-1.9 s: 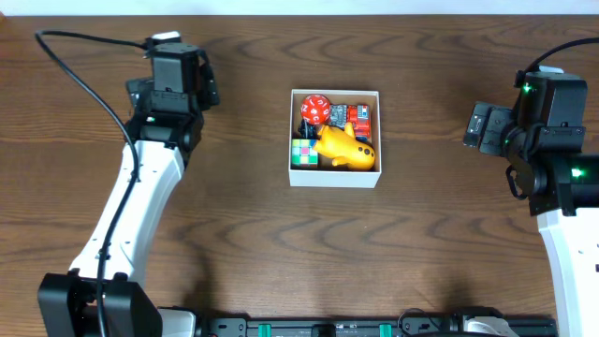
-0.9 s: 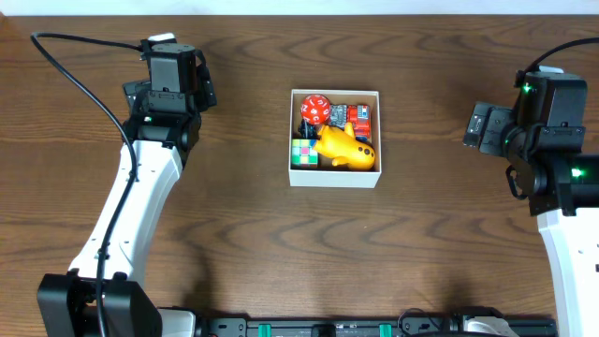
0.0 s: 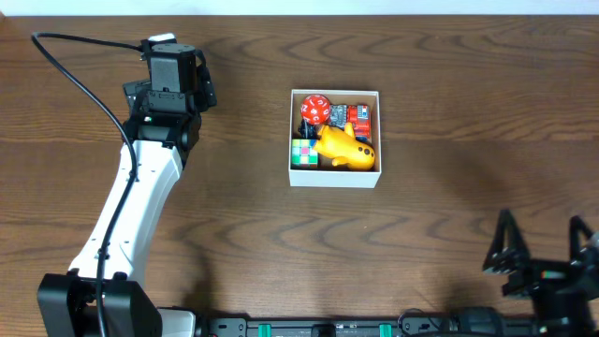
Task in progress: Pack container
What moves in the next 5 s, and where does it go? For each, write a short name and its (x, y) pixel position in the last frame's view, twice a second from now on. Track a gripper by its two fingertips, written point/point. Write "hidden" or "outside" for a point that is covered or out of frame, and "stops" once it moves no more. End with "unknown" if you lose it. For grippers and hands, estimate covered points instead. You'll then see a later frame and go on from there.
robot's left gripper: (142, 86)/(192, 76) (142, 86)/(192, 77) (142, 86)/(192, 77) (142, 86)/(192, 77) (142, 86)/(192, 77) (142, 86)/(192, 77) (142, 90)/(192, 81) (80, 121)/(145, 101) (54, 224)/(125, 205) (115, 194)/(170, 179) (135, 199)/(184, 185)
robot's right gripper: (504, 208)/(569, 216) (463, 176)/(515, 182) (445, 182)/(493, 187) (440, 188)/(489, 190) stops

